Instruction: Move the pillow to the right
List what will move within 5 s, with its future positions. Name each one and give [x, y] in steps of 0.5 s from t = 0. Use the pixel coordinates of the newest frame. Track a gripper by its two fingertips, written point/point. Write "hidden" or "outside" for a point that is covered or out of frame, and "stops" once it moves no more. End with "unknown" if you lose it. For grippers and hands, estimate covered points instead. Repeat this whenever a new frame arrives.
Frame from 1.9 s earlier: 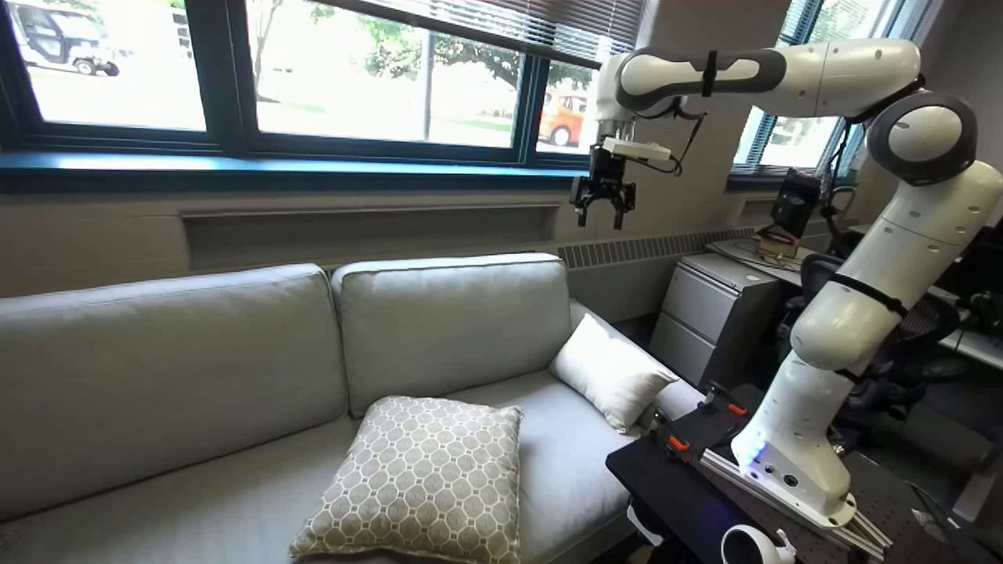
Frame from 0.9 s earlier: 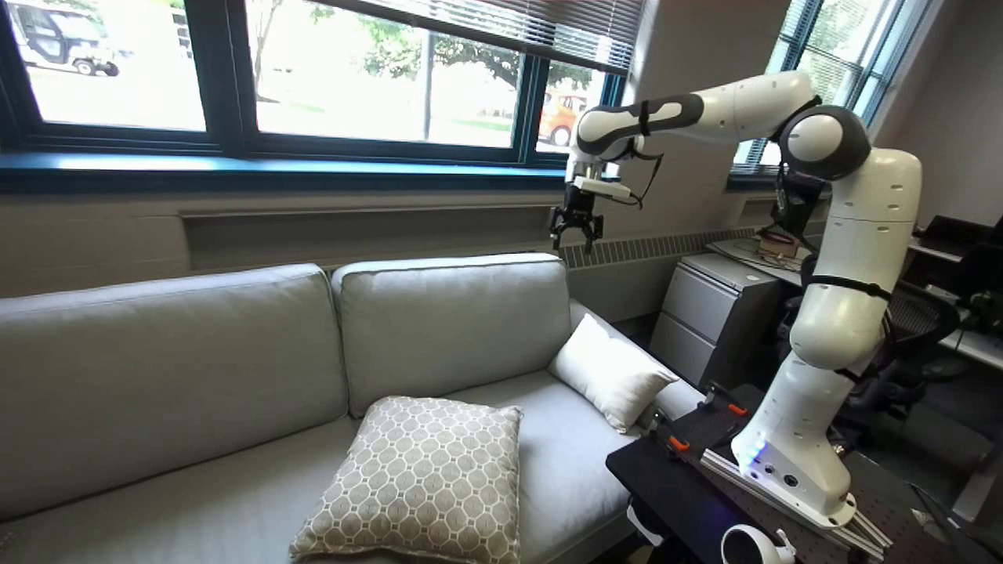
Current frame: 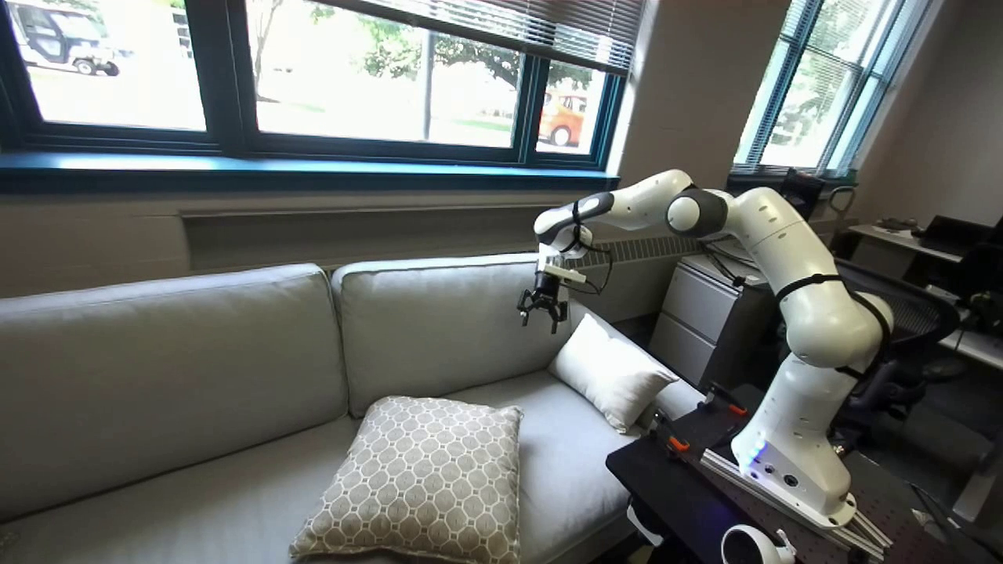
gripper: [553, 331]/[527, 324] [548, 340]/[520, 334] [526, 337]/[501, 327] [530, 353]/[508, 343] [520, 360]/[498, 348] [517, 357]/[495, 345] [520, 378]/[498, 366] [525, 411]/[502, 400] [522, 423]/[502, 407] [514, 426]/[496, 407] [509, 433]/[489, 414]

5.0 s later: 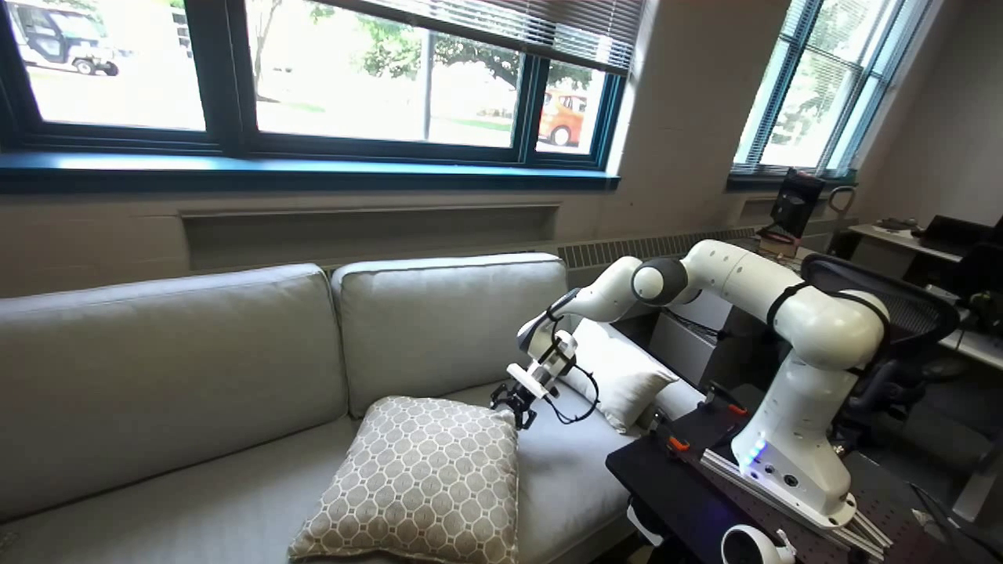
beige patterned pillow: [425, 481] [422, 482] [424, 481] [445, 465] [474, 442] [503, 420] [552, 398] [599, 366] [627, 337] [605, 331] [591, 338]
gripper: [509, 433]/[489, 414] [502, 435]/[490, 427] [501, 431]/[498, 430] [513, 408]/[513, 408] [521, 362]/[521, 362] [547, 337]/[547, 337] [589, 319]/[589, 319] [636, 291]/[636, 291] [637, 256]/[637, 256] [609, 248]/[609, 248] [600, 265]/[600, 265]

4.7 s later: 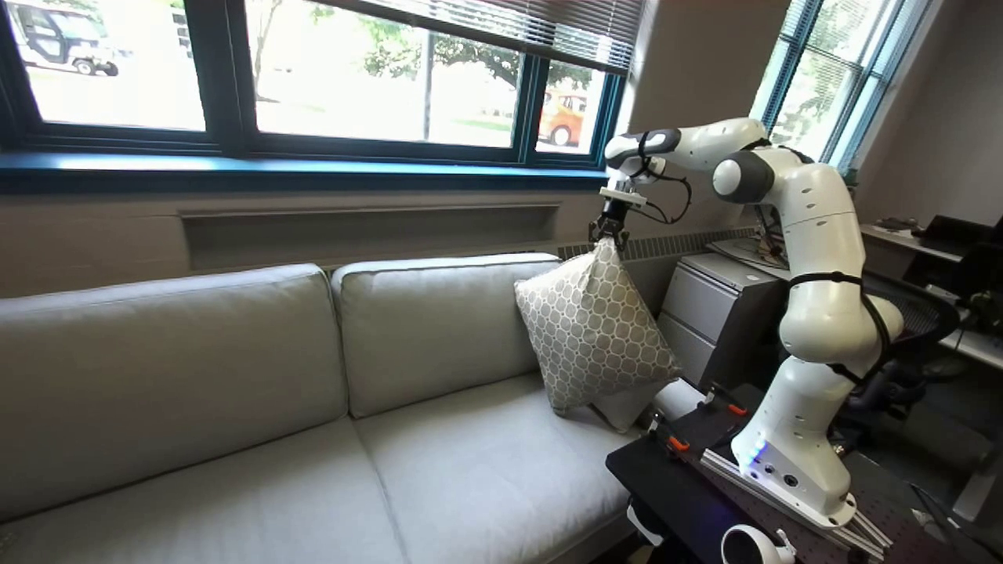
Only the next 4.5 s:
beige patterned pillow: [592, 334] [589, 342] [587, 349] [583, 359] [583, 365] [591, 367] [598, 368] stops
gripper: [602, 256]/[602, 256] [603, 270]/[603, 270] [605, 278]/[605, 278] [595, 307]/[595, 307] [584, 329]/[584, 329] [590, 341]/[590, 341] [636, 344]/[636, 344] [655, 349]/[647, 339] [664, 347]/[648, 328] [678, 329]/[659, 309]

